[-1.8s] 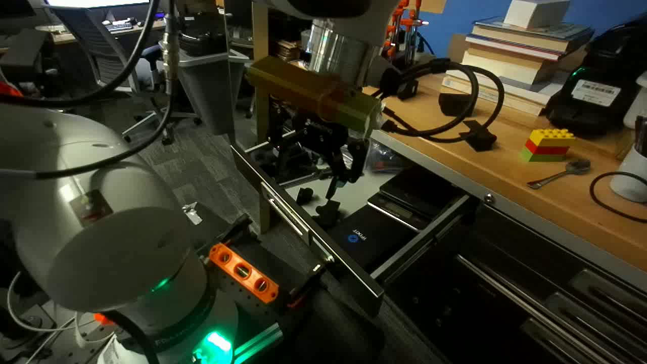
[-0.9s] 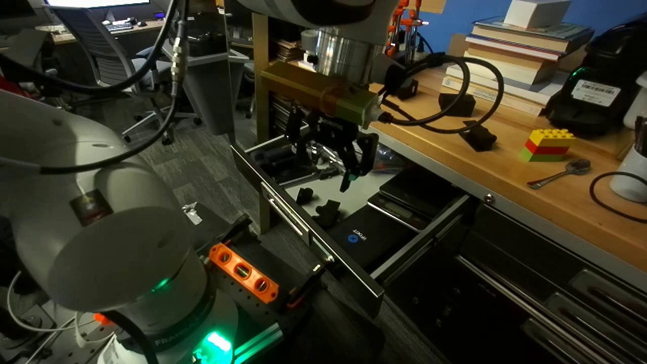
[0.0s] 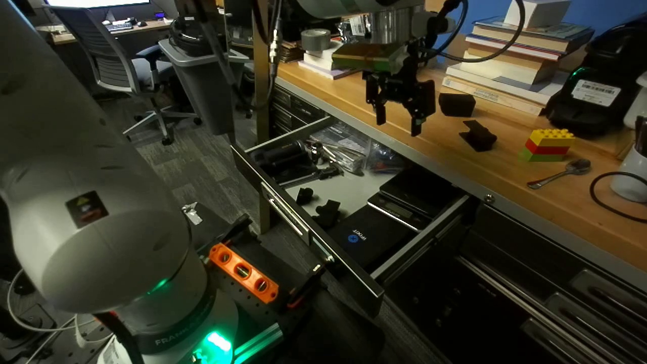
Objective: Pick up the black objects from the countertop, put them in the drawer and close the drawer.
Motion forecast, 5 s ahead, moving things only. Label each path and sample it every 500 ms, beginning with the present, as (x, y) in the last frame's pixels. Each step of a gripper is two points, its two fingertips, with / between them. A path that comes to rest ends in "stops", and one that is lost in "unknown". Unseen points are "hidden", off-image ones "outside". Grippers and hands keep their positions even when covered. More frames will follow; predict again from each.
black angular plastic bracket: (478, 135) (478, 135) (478, 135) (483, 136) (486, 136) (488, 136) (491, 136) (495, 132) (492, 128) (452, 119) (392, 115)
gripper: (416, 135)/(383, 125) (449, 133)/(424, 119) (472, 143)/(452, 126) (481, 144)/(464, 125) (485, 147)/(471, 126) (483, 148)/(471, 126) (486, 148)/(476, 127) (491, 148)/(483, 130) (490, 148)/(484, 136) (453, 139)/(443, 130) (388, 124)/(377, 117)

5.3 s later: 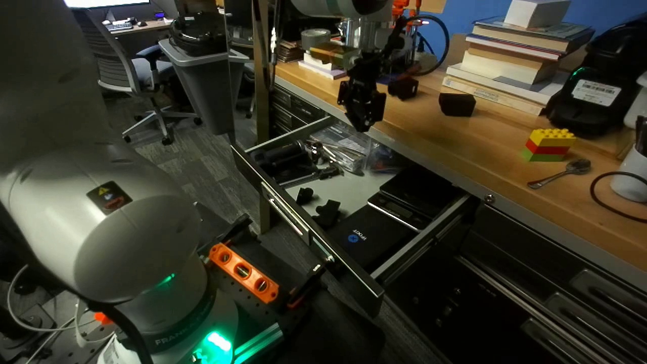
black angular plastic bracket: (363, 118) (351, 150) (357, 178) (367, 185) (365, 180) (359, 172) (349, 175) stops
gripper: (364, 135)/(352, 128) (350, 167)/(339, 160) (354, 193)/(343, 185) (365, 197)/(355, 189) (372, 194)/(355, 181) (371, 183)/(353, 170) (374, 163)/(355, 151) (379, 131)/(359, 120) (391, 98)/(367, 89) (406, 94)/(382, 86) (416, 99)/(392, 92)

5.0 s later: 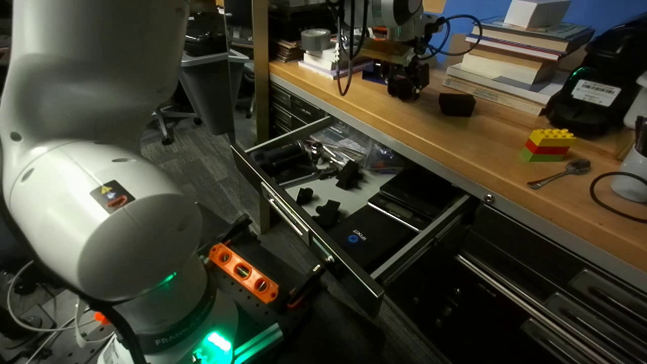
black rounded plastic part: (402, 88) (405, 88) (401, 91) (391, 99) (372, 118) (361, 146) (366, 165) (376, 176) (376, 173) (374, 176) (371, 179)
gripper: (416, 99)/(392, 92) (414, 97)/(401, 94) (410, 99)/(396, 96) (400, 109)/(386, 105) (381, 129)/(366, 125) (368, 159)/(354, 153) (375, 174)/(362, 167) (385, 186)/(371, 178) (383, 183)/(371, 174) (373, 185)/(360, 175) (377, 188)/(356, 170)

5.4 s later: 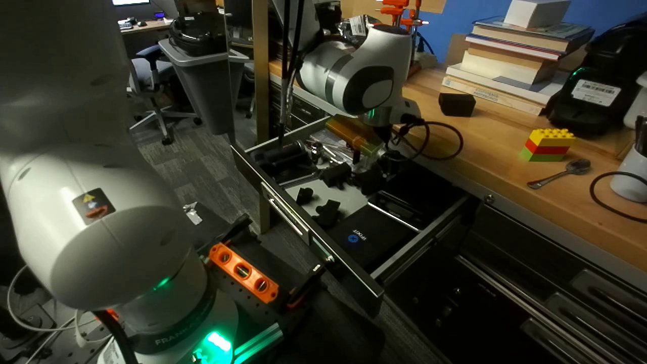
black wedge-shaped block: (457, 104) (457, 104) (457, 104) (457, 104) (457, 104) (457, 104) (457, 104) (457, 104) (455, 104) (437, 105) (406, 118)
gripper: (380, 181)/(356, 164) (386, 150)/(359, 137) (403, 107)/(377, 97) (416, 95)/(397, 83) (433, 101)/(422, 88) (448, 106)/(440, 92) (451, 103)/(445, 89) (450, 110)/(444, 97) (444, 111)/(440, 105) (431, 110)/(423, 105) (400, 120)/(391, 114)

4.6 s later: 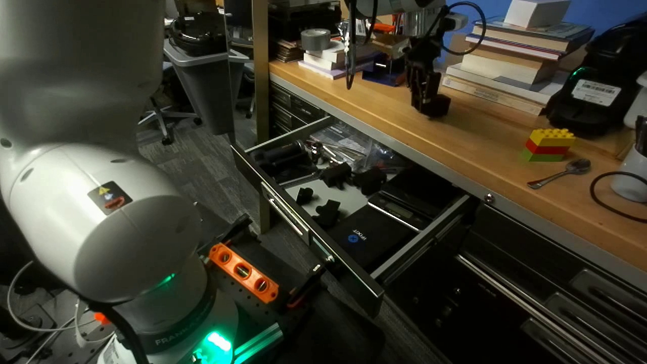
black wedge-shaped block: (434, 105) (399, 121) (364, 138) (349, 156) (336, 173) (336, 175) (335, 179) (333, 182) (333, 185) stops
gripper: (426, 111)/(417, 106) (392, 122)/(383, 116) (356, 144)/(347, 138) (332, 170)/(326, 162) (322, 181)/(321, 172) (324, 181)/(326, 172) (320, 187)/(324, 177) (320, 189)/(323, 178) (317, 194)/(324, 176) (318, 183)/(331, 165) (300, 176)/(319, 164)

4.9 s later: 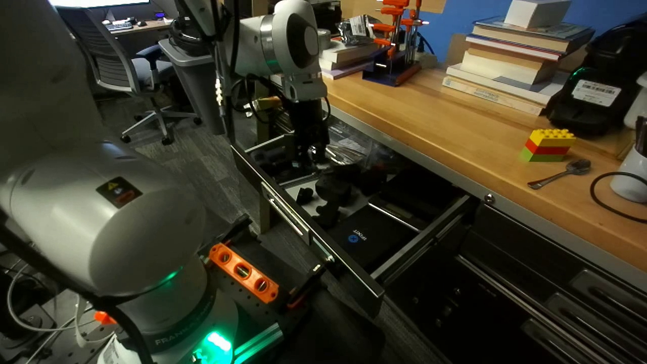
black angular plastic bracket: (344, 174) (344, 174) (344, 174) (354, 170) (372, 163) (383, 159) (386, 157) stops
black rounded plastic part: (369, 181) (369, 181) (369, 181) (379, 176) (397, 169) (406, 166) hidden hidden hidden hidden hidden
black wedge-shaped block: (333, 187) (333, 187) (333, 187) (343, 181) (364, 170) (374, 165) (381, 162) stops
black metal drawer: (350, 206) (350, 206) (350, 206) (359, 201) (375, 194) (383, 190) (387, 187) stops
gripper: (304, 175)/(322, 163) (281, 187)/(304, 178) (270, 203)/(294, 193) (289, 196)/(311, 181) (319, 192)/(336, 171) (335, 189)/(348, 166) (343, 181)/(354, 157) (342, 154)/(351, 131) (298, 164)/(312, 149) (290, 178)/(301, 167) (296, 201)/(304, 190)

